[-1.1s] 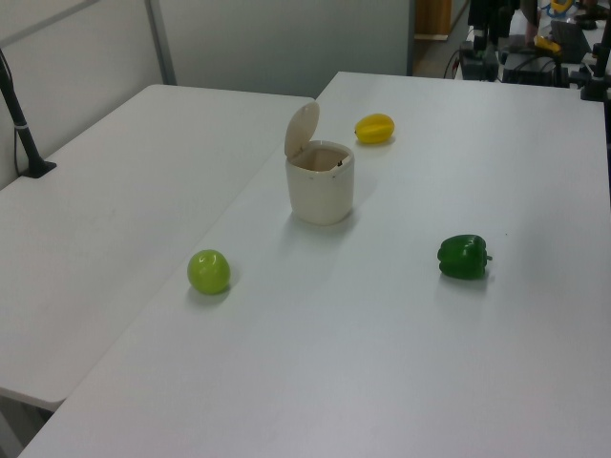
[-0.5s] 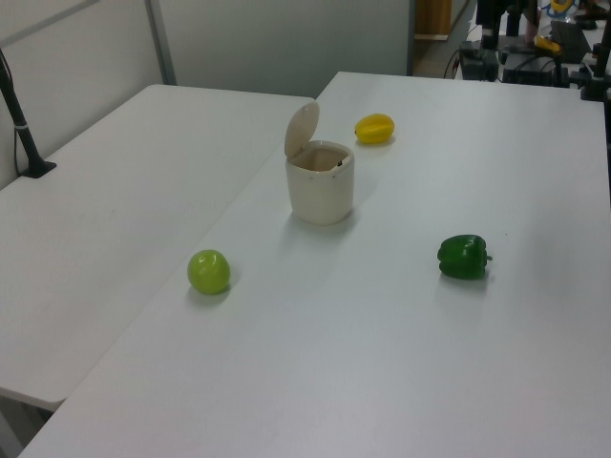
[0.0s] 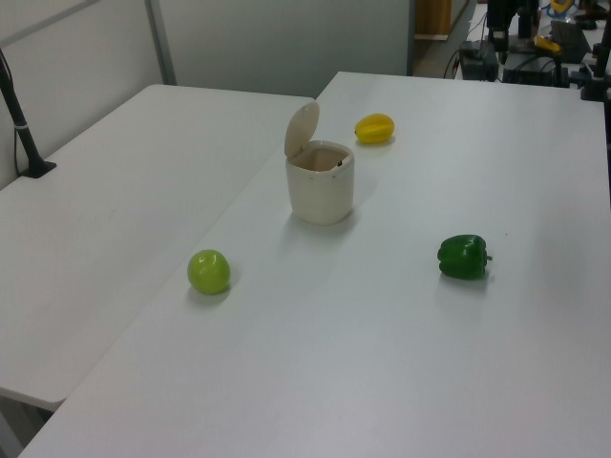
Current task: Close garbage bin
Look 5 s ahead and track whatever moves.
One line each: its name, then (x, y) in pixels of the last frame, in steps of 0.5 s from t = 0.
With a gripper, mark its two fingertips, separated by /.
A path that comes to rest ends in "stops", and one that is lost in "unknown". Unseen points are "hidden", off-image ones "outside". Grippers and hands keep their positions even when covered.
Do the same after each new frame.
gripper: (525, 38)/(502, 52) (514, 43)/(492, 54) (512, 45)/(491, 55) (500, 58)/(495, 60) (480, 54)/(480, 54) (429, 49)/(428, 49) (372, 24)/(372, 24) (327, 41)/(327, 41) (309, 62)/(308, 62) (305, 81)/(305, 81) (303, 95)/(303, 95)

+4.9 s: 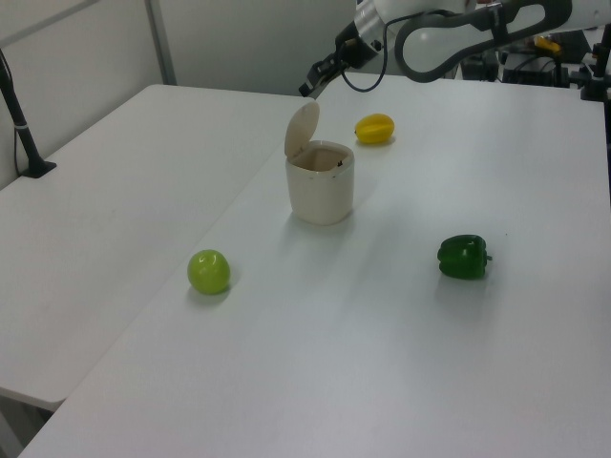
white garbage bin lid: (302, 130) (304, 131) (311, 136) (317, 150) (320, 155) stops
gripper: (303, 93)/(303, 93) (306, 106)/(306, 106) (314, 122)/(314, 122) (326, 144)/(326, 144) (334, 155)/(334, 155) (335, 157)/(335, 157) (334, 158)/(334, 158) (339, 142)/(339, 142) (403, 116)/(399, 119) (463, 93)/(448, 105) (500, 76)/(480, 91)

